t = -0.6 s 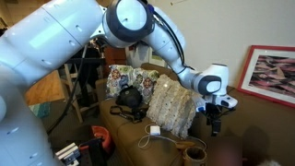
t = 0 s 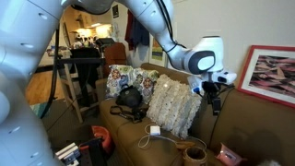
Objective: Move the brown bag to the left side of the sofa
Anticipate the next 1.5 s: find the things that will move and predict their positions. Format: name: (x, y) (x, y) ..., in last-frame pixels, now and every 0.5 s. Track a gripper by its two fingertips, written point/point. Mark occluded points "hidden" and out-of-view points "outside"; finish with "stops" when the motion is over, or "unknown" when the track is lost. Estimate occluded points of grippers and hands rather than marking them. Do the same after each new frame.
gripper: (216, 115)/(210, 105) (213, 109)/(207, 98) (210, 112)/(205, 101) unknown

